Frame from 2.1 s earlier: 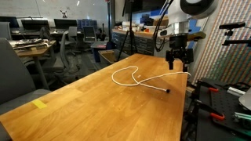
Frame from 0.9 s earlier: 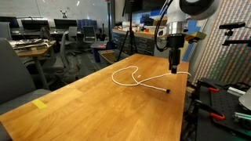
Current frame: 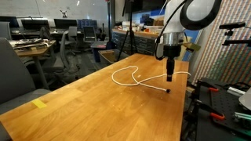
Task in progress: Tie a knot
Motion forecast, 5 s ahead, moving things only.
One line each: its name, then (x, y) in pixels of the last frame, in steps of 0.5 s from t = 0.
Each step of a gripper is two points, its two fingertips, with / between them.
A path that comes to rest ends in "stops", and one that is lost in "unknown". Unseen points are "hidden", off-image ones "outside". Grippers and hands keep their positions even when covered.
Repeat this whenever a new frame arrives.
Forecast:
white cable with black plug: (145, 78) (145, 78) (145, 78) (145, 78) (145, 78) (145, 74) (144, 71) (142, 70) (142, 71) (143, 74) (142, 76)
gripper: (169, 75)/(169, 81) (168, 80)/(169, 87) (169, 82)/(169, 90) (169, 89)/(169, 94) (167, 91)/(167, 92) (160, 76)/(161, 77) (153, 33)/(153, 35) (143, 16)/(143, 17) (149, 43)/(150, 43) (146, 48)/(147, 49) (135, 49)/(136, 50)

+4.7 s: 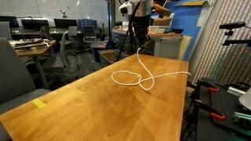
gripper: (141, 48)/(142, 49) (133, 51)/(134, 52) (130, 53)/(134, 57) (130, 53)/(134, 57) (127, 59)/(136, 67) (128, 60)/(137, 68) (130, 63)/(134, 69) (129, 61)/(131, 68) (132, 73)/(128, 78) (132, 77)/(127, 81) (136, 75)/(129, 79)

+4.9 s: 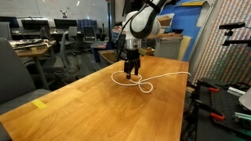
gripper: (136, 75)/(129, 79) (134, 75)/(127, 79) (133, 78)/(128, 80) (127, 76)/(127, 77) (124, 74)/(123, 74) (120, 74)/(119, 75) (122, 74)/(117, 76) (121, 68)/(115, 74) (129, 70)/(125, 76) (132, 64)/(128, 69) (133, 66)/(129, 71)

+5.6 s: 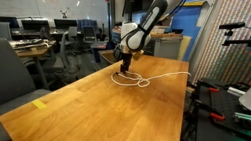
white cable with black plug: (142, 78) (142, 78) (140, 77) (140, 76) (147, 80) (148, 80) stops
gripper: (127, 71)/(124, 74) (123, 71)/(123, 71) (120, 69)/(120, 69) (125, 63)/(125, 63) (138, 74)/(138, 74) (141, 74)/(140, 76) (142, 69)/(139, 74) (137, 63)/(134, 69) (130, 68)/(126, 73) (127, 72)/(123, 76) (128, 75)/(127, 76)

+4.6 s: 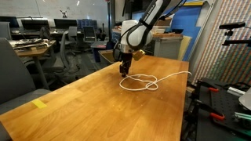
white cable with black plug: (149, 80) (149, 80) (144, 78) (134, 72) (128, 70) (129, 73) (129, 76) stops
gripper: (127, 73)/(124, 77) (129, 75)/(129, 76) (120, 56)/(119, 57) (104, 33)/(103, 34) (95, 29)/(94, 30) (95, 29)/(92, 31) (96, 30)/(93, 32) (101, 46)/(96, 50) (99, 49)/(93, 54) (101, 57)/(94, 62) (99, 63)/(90, 68)

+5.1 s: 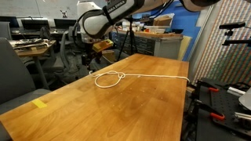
gripper: (99, 64)/(90, 70) (100, 67)/(92, 74) (100, 75)/(92, 82) (99, 74)/(91, 80) (100, 69)/(94, 76) (99, 68)/(94, 76) (98, 72)/(92, 79) (96, 75)/(94, 78) (96, 72)/(93, 75) (96, 71)/(92, 76) (98, 67)/(91, 72)

